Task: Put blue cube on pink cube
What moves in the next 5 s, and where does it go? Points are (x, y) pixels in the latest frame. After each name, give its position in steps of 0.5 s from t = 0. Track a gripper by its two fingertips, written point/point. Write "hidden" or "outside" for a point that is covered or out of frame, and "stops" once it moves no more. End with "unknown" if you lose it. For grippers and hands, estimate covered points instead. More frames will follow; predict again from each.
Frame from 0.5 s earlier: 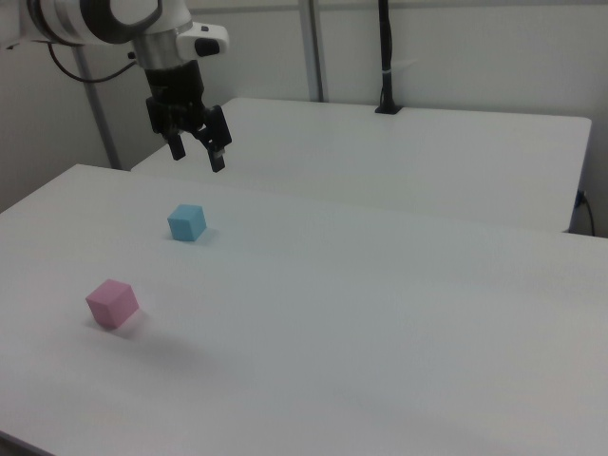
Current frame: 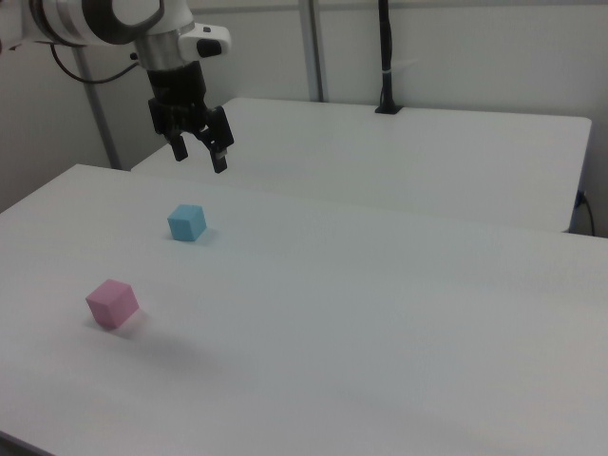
gripper: (221, 171)/(185, 160) (221, 171)/(185, 160) (219, 170)/(184, 160) (218, 170)/(182, 160) (215, 170)/(179, 160) (208, 175)/(172, 165) (203, 180)/(167, 173) (193, 183)/(157, 177) (185, 186)/(148, 181) (183, 190)/(148, 186) (179, 199)/(146, 196)

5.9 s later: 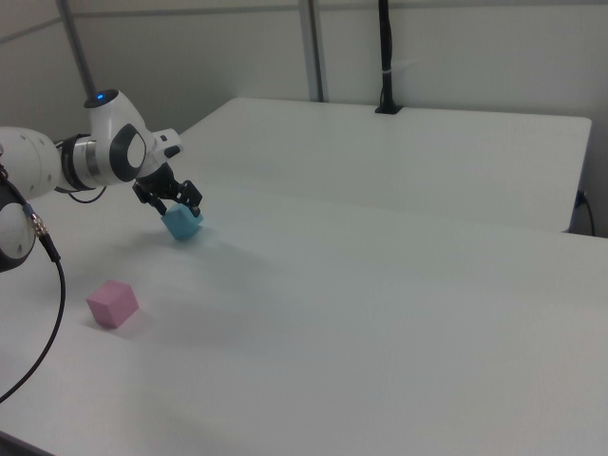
blue cube: (181, 220) (186, 222) (188, 222) (186, 221) (169, 220) (149, 218) (129, 218) (118, 258) (112, 280) stops
gripper: (197, 215)/(167, 213) (200, 211)/(170, 209) (200, 217)/(170, 215) (196, 225)/(175, 224) (192, 187)/(172, 186) (177, 187)/(156, 184) (142, 221)/(118, 217) (123, 261)/(97, 258) (122, 275)/(94, 271) (125, 259)/(88, 253) (163, 184)/(127, 177)

